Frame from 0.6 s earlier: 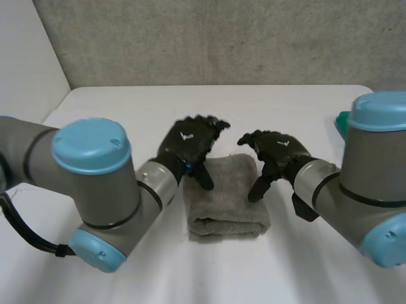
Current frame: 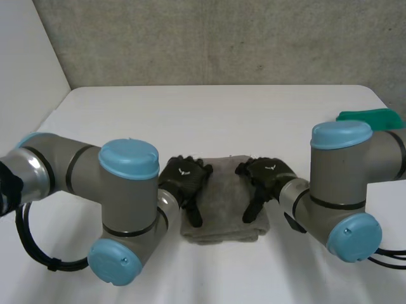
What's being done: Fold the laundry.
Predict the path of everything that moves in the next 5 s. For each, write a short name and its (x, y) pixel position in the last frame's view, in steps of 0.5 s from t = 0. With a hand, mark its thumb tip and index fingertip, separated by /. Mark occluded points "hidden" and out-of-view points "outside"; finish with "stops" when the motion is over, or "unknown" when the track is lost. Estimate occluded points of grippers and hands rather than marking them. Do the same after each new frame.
gray towel: (225, 198) (224, 198) (223, 198) (223, 194) (223, 186) (224, 181) (224, 179) (224, 178) (273, 152) (334, 117) (382, 87)
left black-gloved robot hand: (197, 224)/(210, 168) (197, 200)/(218, 137) (197, 177)/(226, 105) (199, 179)/(229, 107) (199, 180)/(229, 108) (199, 180)/(229, 108) (200, 181)/(230, 108) (200, 181)/(230, 108) (200, 182)/(230, 110) (201, 184)/(230, 112) (202, 186)/(232, 115)
right black-gloved robot hand: (247, 219)/(238, 171) (243, 231)/(227, 179) (239, 242)/(217, 187) (236, 234)/(216, 183) (233, 220)/(216, 174) (232, 210)/(217, 168) (233, 205)/(217, 166) (231, 199)/(218, 165) (284, 167)/(270, 137) (349, 126)/(336, 98) (401, 97)/(392, 65)

